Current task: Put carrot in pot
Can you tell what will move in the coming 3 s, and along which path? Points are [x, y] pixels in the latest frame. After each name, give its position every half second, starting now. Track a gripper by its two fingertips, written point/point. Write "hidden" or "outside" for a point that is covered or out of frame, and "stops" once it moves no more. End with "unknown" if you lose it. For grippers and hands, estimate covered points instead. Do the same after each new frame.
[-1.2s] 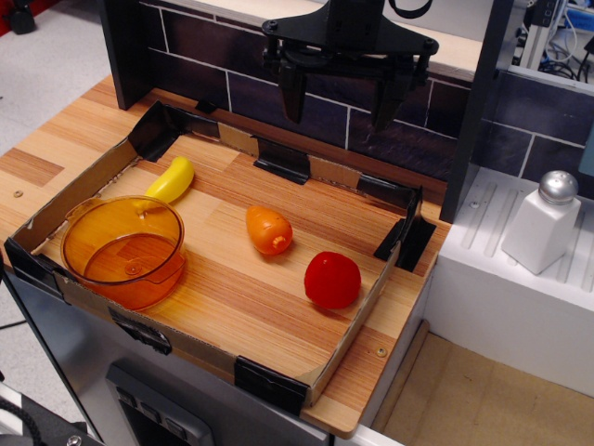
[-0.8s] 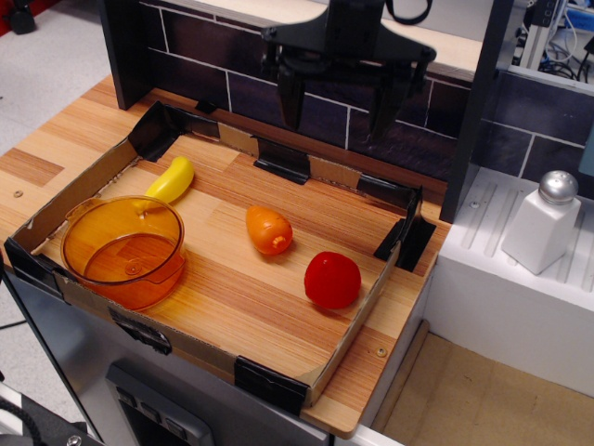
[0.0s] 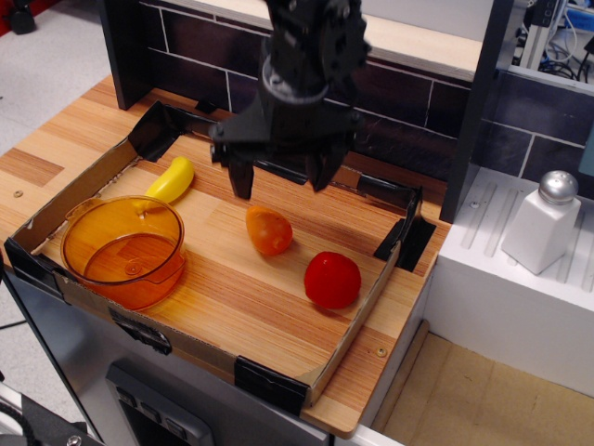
orange toy carrot: [268, 230] [269, 231] [272, 232] [244, 229] [194, 225] [143, 229] [111, 251]
black robot gripper: [243, 198]/[318, 190] [235, 245]/[303, 231] [247, 256]/[303, 244] [220, 258]/[274, 248] [167, 253]/[226, 245] [120, 243]/[189, 235] [103, 223]/[192, 208]

